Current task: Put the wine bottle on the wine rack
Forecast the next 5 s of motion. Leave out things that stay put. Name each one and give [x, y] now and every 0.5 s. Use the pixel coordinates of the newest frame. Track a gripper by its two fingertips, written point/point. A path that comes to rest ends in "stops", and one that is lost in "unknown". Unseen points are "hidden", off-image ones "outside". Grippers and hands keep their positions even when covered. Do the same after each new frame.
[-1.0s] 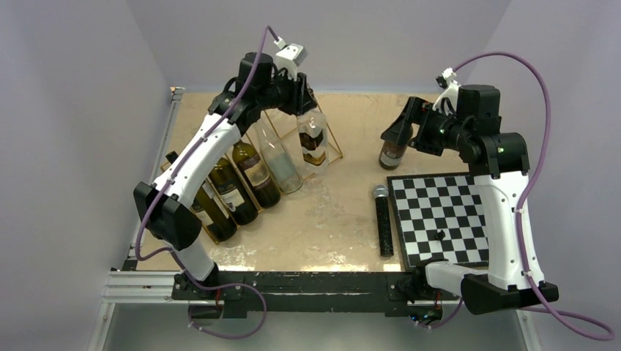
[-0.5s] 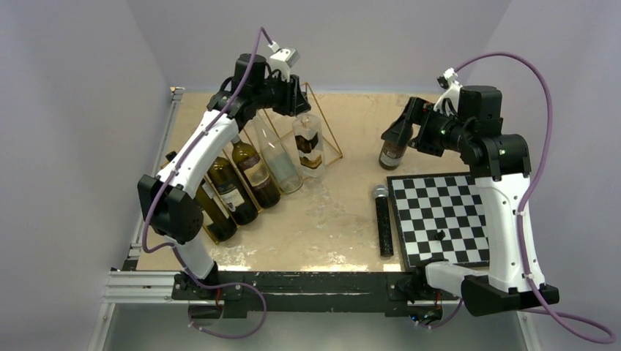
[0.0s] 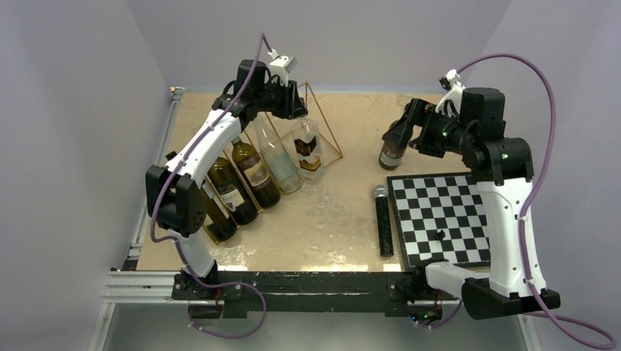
dark wine bottle with brown label: [397, 141] [397, 141] [397, 141] [397, 141] [397, 141] [397, 141] [397, 141] [397, 141] [397, 141] [389, 137] [364, 127]
robot's left gripper: [301, 109]/[307, 111] [301, 108]/[307, 110] [293, 108]/[299, 109] [282, 113]/[294, 114] [279, 113]/[298, 111] [272, 117]/[294, 111] [270, 110]/[294, 105] [240, 98]/[270, 102] [218, 101]/[251, 106] [217, 103]/[250, 107] [206, 106]/[241, 111]
robot's right gripper: [385, 136]/[410, 143] [384, 137]/[409, 144] [384, 138]/[409, 144] [384, 138]/[409, 144] [384, 137]/[409, 144] [384, 136]/[409, 144] [401, 120]/[427, 128] [401, 109]/[426, 112] [402, 115]/[416, 115] [398, 115]/[407, 114] [367, 104]/[375, 100]

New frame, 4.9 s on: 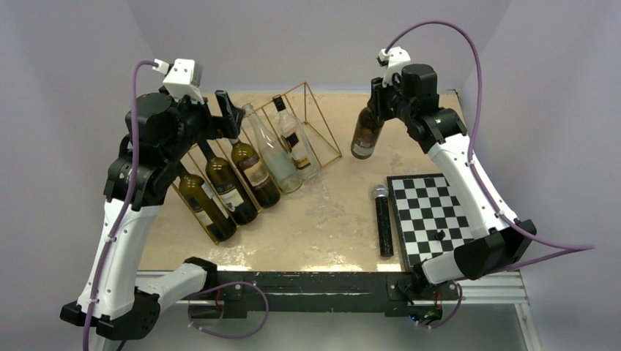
dark wine bottle with brown label: [368, 127] [344, 127] [335, 134] [329, 132] [324, 130] [320, 130] stops
robot's left gripper: [208, 106]/[243, 110] [193, 111]/[230, 116] [189, 114]/[226, 117] [191, 119]/[228, 123] [197, 120]/[232, 124] [199, 123]/[234, 127] [200, 123]/[235, 127] [200, 124]/[235, 128] [199, 137]/[233, 141] [192, 151]/[226, 151] [179, 153]/[214, 153]
robot's right gripper: [370, 103]/[379, 100] [345, 101]/[353, 97] [333, 108]/[340, 105] [323, 107]/[330, 103] [315, 104]/[323, 100] [306, 105]/[316, 100] [300, 112]/[315, 106] [310, 120]/[336, 111] [362, 124]/[396, 119] [413, 131]/[452, 136] [421, 134]/[461, 140]

